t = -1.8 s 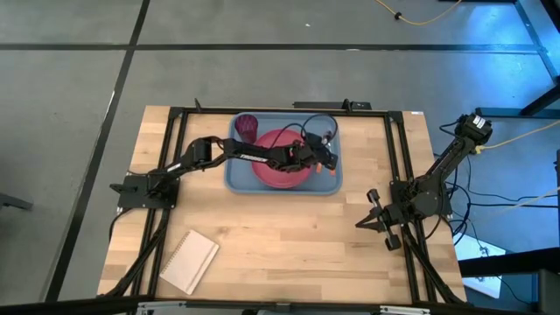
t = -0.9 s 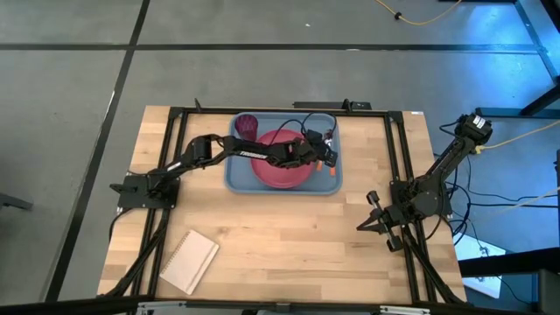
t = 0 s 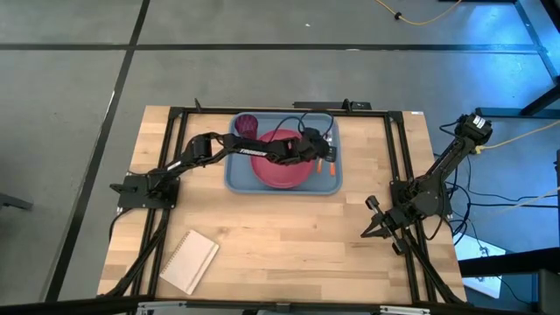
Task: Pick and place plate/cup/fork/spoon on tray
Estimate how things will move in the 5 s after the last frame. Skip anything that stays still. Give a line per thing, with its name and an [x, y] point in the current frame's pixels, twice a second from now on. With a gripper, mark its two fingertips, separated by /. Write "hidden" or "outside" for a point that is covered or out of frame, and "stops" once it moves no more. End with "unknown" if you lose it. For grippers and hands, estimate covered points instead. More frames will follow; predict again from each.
robot's left gripper: [325, 145]/[328, 146] [353, 180]/[351, 182] [290, 205]/[287, 204] [247, 168]/[247, 172] [230, 183]/[228, 188] [236, 178]/[236, 182] [232, 176]/[233, 180] stops
robot's right gripper: [362, 237]/[361, 236] [362, 237]/[361, 236] [357, 226]/[356, 224] [356, 223]/[355, 222] [353, 206]/[353, 205] [356, 188]/[356, 187] [357, 166]/[358, 165] [383, 117]/[384, 117] [343, 116]/[344, 116] [335, 123]/[335, 123] [333, 137]/[333, 137]

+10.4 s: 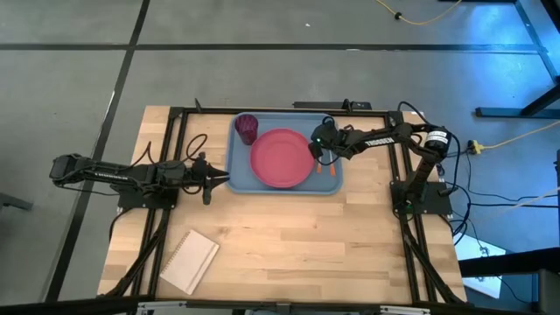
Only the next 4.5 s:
robot's left gripper: [230, 175]/[230, 179] [230, 175]/[230, 179] [230, 175]/[230, 179] [230, 177]/[230, 181] [229, 192]/[229, 196] [230, 189]/[229, 193] [230, 189]/[229, 194] [230, 185]/[230, 189] [231, 178]/[231, 183] [231, 179]/[231, 183]
robot's right gripper: [328, 137]/[328, 137] [322, 137]/[322, 137] [312, 130]/[312, 130] [317, 159]/[317, 159] [333, 195]/[332, 195] [345, 186]/[345, 186] [346, 178]/[346, 178] stops

